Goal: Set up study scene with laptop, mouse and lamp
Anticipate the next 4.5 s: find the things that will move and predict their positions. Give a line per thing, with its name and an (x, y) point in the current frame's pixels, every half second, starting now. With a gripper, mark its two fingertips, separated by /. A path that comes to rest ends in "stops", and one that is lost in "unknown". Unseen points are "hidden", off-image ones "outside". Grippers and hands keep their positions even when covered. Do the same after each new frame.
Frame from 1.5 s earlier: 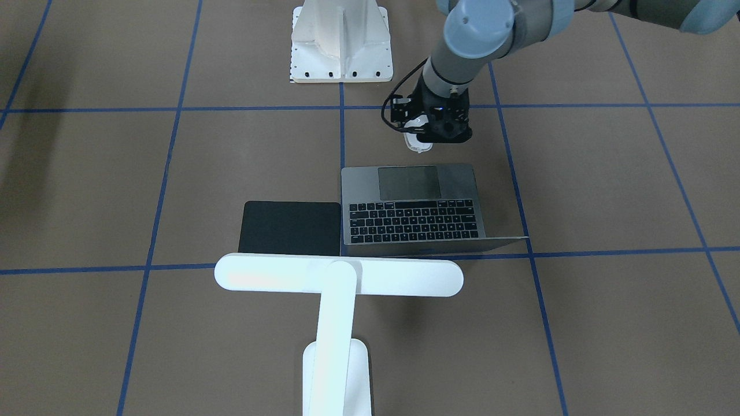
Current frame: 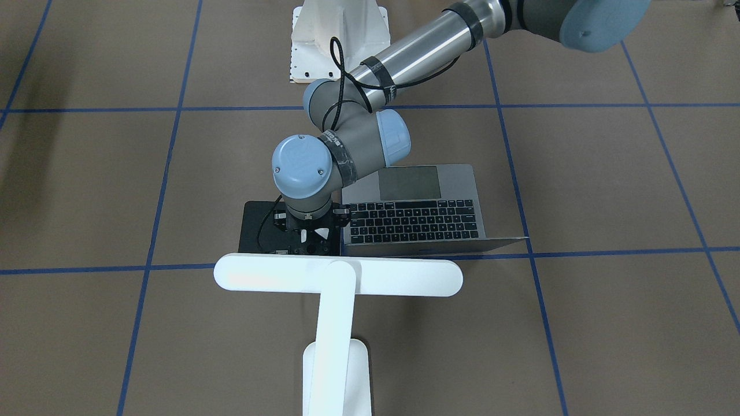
robot's left gripper: (330, 229)/(302, 231) (326, 219)/(285, 220) (330, 208)/(287, 208) (401, 179)/(357, 176) (532, 153)/(488, 144) (685, 136)/(637, 124) outside/(722, 90) outside/(734, 88) stops

